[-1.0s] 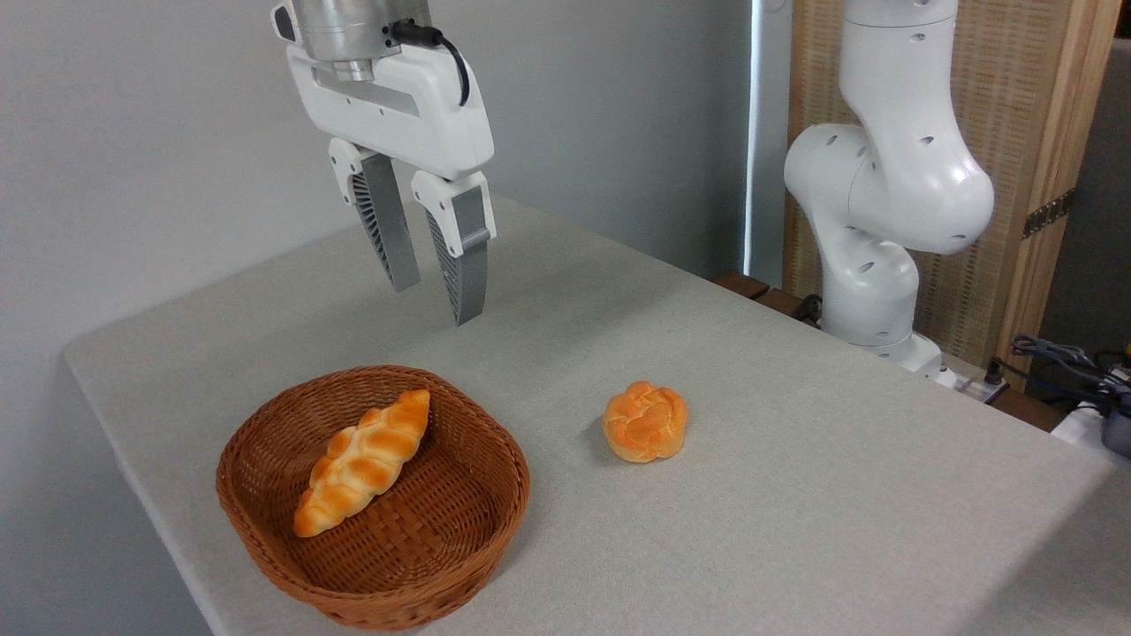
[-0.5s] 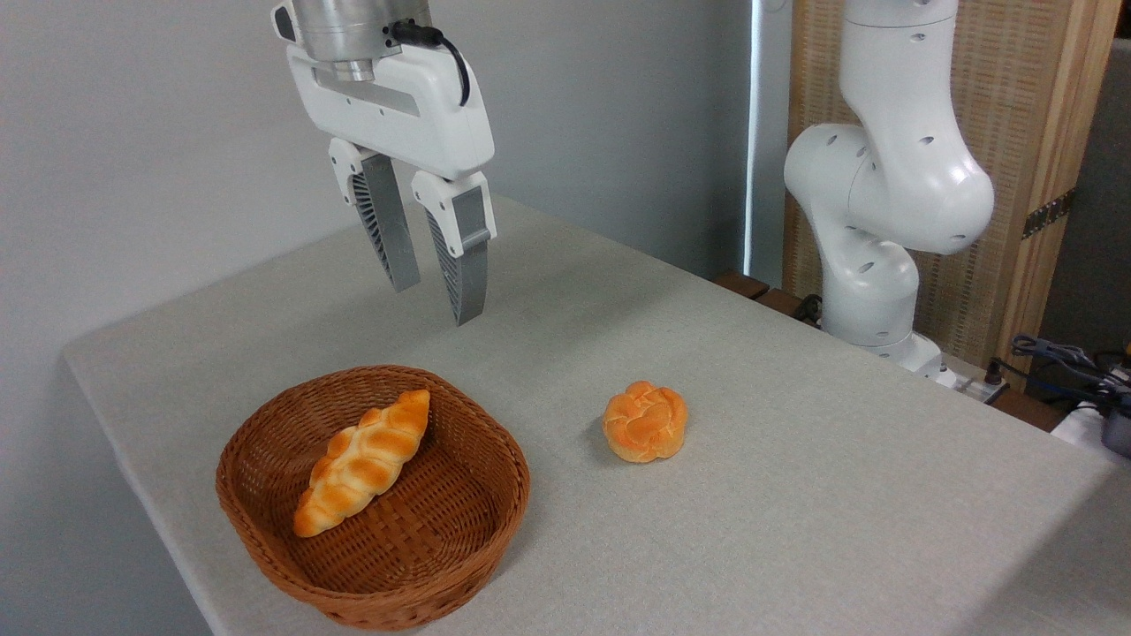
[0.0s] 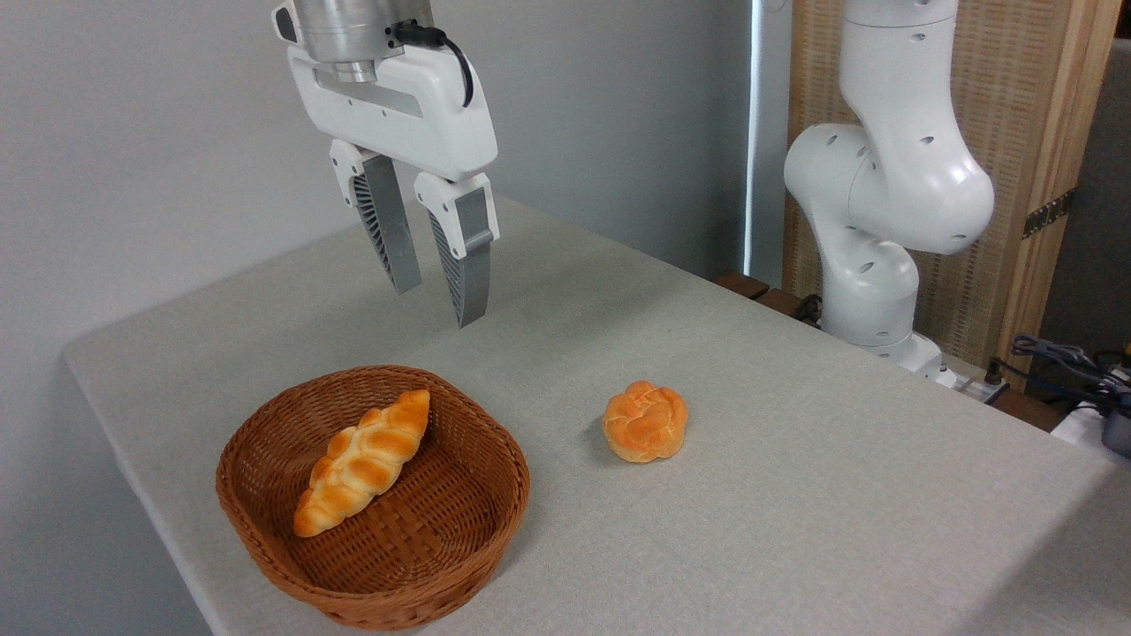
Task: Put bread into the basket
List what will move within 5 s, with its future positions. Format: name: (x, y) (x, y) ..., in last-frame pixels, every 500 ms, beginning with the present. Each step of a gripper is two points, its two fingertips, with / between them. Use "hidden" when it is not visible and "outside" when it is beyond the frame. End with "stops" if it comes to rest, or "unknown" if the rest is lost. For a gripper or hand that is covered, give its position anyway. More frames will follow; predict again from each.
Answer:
round orange bread roll: (645, 422) (645, 422) (645, 422) (645, 422) (645, 422) (645, 422) (644, 422) (644, 421) (604, 407) (502, 407) (408, 465)
white gripper with grey fingers: (408, 290)/(472, 322) (468, 306)/(535, 337) (529, 339)/(594, 374) (590, 372)/(653, 411) (615, 388)/(675, 431) (614, 396)/(670, 439) (616, 401)/(665, 440) (620, 405)/(661, 437) (587, 389)/(617, 416) (486, 384)/(513, 411) (390, 412)/(421, 451)

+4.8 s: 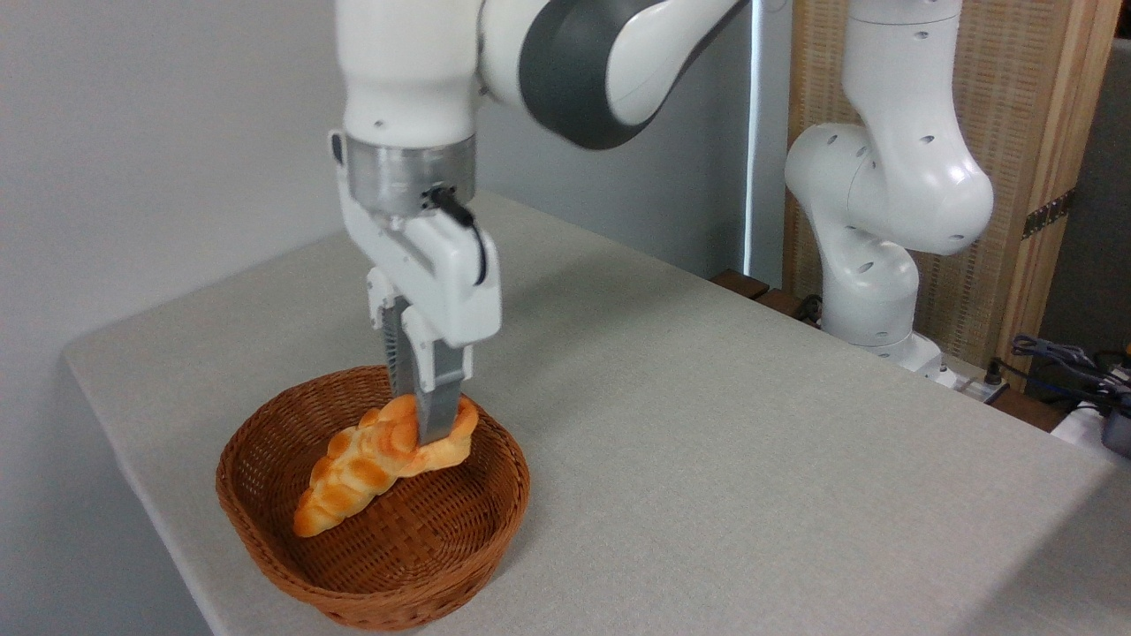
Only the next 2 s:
round orange bread roll: (426, 436) (382, 507) (389, 521) stops
white gripper with grey fingers: (406, 410)/(435, 440) (366, 415)/(401, 468) (350, 397)/(389, 454) (379, 338)/(435, 385) (403, 290)/(472, 330)

